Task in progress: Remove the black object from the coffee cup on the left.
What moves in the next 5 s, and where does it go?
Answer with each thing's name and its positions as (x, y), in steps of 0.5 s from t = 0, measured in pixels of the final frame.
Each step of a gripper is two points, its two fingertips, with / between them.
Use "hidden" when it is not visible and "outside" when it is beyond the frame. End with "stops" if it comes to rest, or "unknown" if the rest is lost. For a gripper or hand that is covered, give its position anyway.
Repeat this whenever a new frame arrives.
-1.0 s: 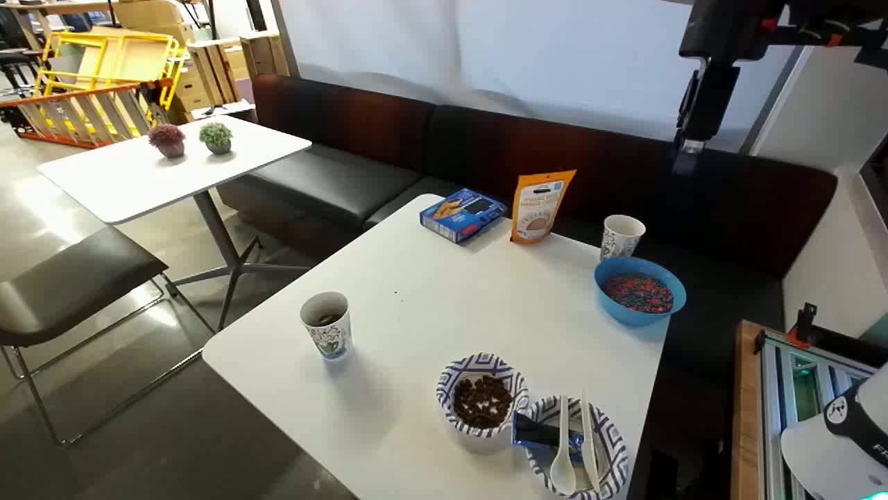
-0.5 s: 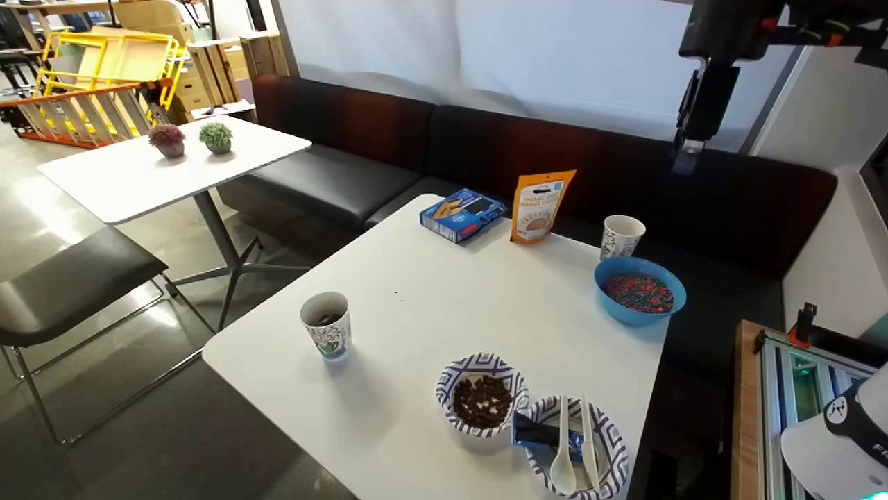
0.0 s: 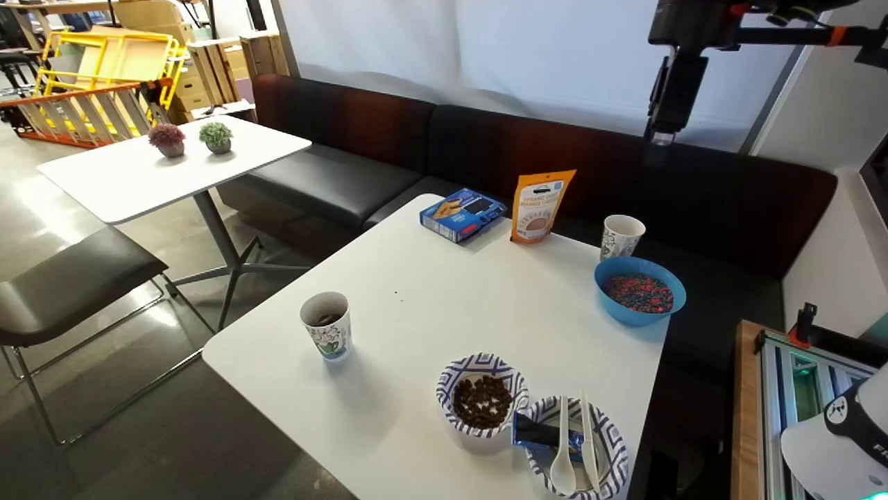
gripper: (648, 150)/(651, 167) (540, 135)/(528, 160) (437, 163)/(416, 191) (381, 210)/(357, 242) (367, 229)/(344, 263) (367, 227)/(344, 260) (364, 227)/(341, 260) (350, 240)/(327, 273) (337, 265)/(317, 295) (335, 281)/(318, 308) (332, 295)/(320, 317)

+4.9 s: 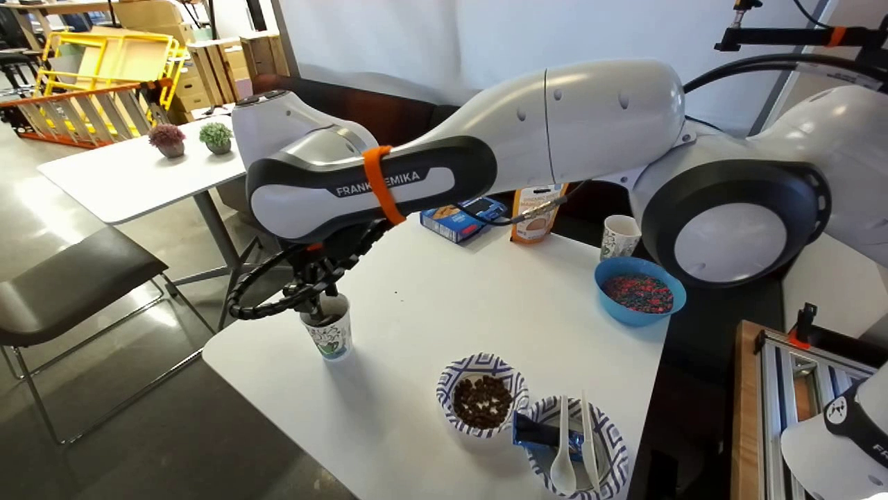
small round black object: (327, 325) (327, 325) (327, 325) (327, 325) (327, 325) (330, 326) (332, 324) (326, 318) (321, 298) (345, 260) (389, 261)
gripper: (333, 293)/(320, 316) (333, 300)/(322, 320) (337, 304)/(326, 326) (336, 307)/(326, 329) (340, 312)/(331, 332) (341, 315)/(335, 329) (344, 316)/(341, 326) (333, 307)/(329, 317) (328, 283)/(321, 293) (353, 245)/(345, 253) (402, 245)/(393, 251)

